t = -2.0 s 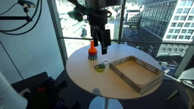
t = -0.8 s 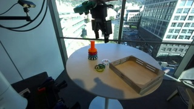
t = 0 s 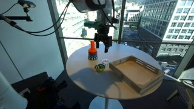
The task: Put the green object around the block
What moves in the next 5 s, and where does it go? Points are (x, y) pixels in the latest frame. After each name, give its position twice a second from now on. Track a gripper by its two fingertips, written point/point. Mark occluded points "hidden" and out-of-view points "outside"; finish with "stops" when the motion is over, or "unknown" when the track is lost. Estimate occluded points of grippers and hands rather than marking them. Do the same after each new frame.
dark green ring: (102, 66) (102, 66) (102, 66) (102, 66) (102, 66) (102, 66) (102, 66) (103, 66) (104, 67) (104, 66) (106, 61)
gripper: (106, 53)/(98, 49) (105, 53)/(98, 49) (104, 58)/(97, 54) (105, 60)/(97, 57) (104, 65)/(97, 61) (104, 67)/(97, 63) (105, 67)/(98, 63) (104, 67)/(99, 64) (103, 66)/(101, 65) (103, 65)/(102, 64) (104, 60)/(103, 59)

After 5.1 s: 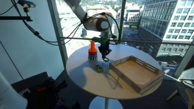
dark green ring: (106, 60) (104, 49) (103, 43) (99, 39) (96, 38) (94, 38) (93, 40) (93, 40) (93, 41) stops
gripper: (104, 59)/(103, 58) (103, 49)/(102, 49) (102, 42)/(100, 42) (98, 39)/(97, 39) (94, 37)/(93, 37) (92, 38)/(91, 38) (92, 39)/(90, 39) stops

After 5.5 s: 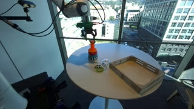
gripper: (94, 40)/(87, 40) (95, 39)/(86, 40) (93, 39)/(85, 39) (92, 39)/(84, 38) (90, 40)/(82, 39) (89, 41)/(81, 39) (89, 41)/(81, 39) (89, 41)/(81, 39) (90, 40)/(82, 38) stops

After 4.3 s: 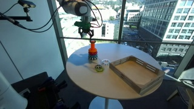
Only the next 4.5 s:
dark green ring: (93, 41) (93, 41) (93, 41) (93, 46) (93, 49) stops

